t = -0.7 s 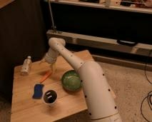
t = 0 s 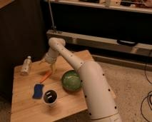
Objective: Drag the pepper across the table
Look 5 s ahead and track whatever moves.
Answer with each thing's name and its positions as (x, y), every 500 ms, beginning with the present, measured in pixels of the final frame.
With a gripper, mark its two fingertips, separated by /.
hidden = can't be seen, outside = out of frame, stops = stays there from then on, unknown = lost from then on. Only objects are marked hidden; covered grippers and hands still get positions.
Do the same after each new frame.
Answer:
red chili pepper: (47, 76) (47, 76) (47, 76) (47, 76) (47, 76) (47, 76) (47, 76) (47, 76) (47, 76) (47, 75) (49, 74)
robot's right gripper: (51, 73)/(39, 65) (51, 73)/(39, 65) (51, 73)/(39, 65) (51, 74)/(38, 66) (49, 75)/(37, 68) (49, 78)/(37, 71) (52, 80)/(41, 71) (51, 79)/(42, 71) (47, 76)/(44, 73) (46, 74)/(45, 73) (49, 72)/(48, 71)

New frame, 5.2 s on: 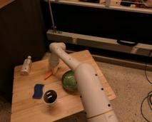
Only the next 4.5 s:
red chili pepper: (51, 74) (56, 74) (59, 73) (63, 72) (67, 71) (71, 70) (75, 70) (79, 71) (82, 73) (85, 75)
green bowl: (73, 81) (73, 81) (73, 81) (73, 82) (74, 82) (74, 83) (74, 84) (74, 85) (76, 86) (76, 88)
robot's right gripper: (51, 72)/(50, 71) (55, 73)/(54, 72) (60, 70)/(59, 69) (66, 67)/(66, 66) (69, 69)/(68, 68) (72, 70)/(71, 69) (75, 69)/(75, 68) (78, 71)/(78, 71) (82, 73)/(81, 72) (85, 74)/(84, 73)

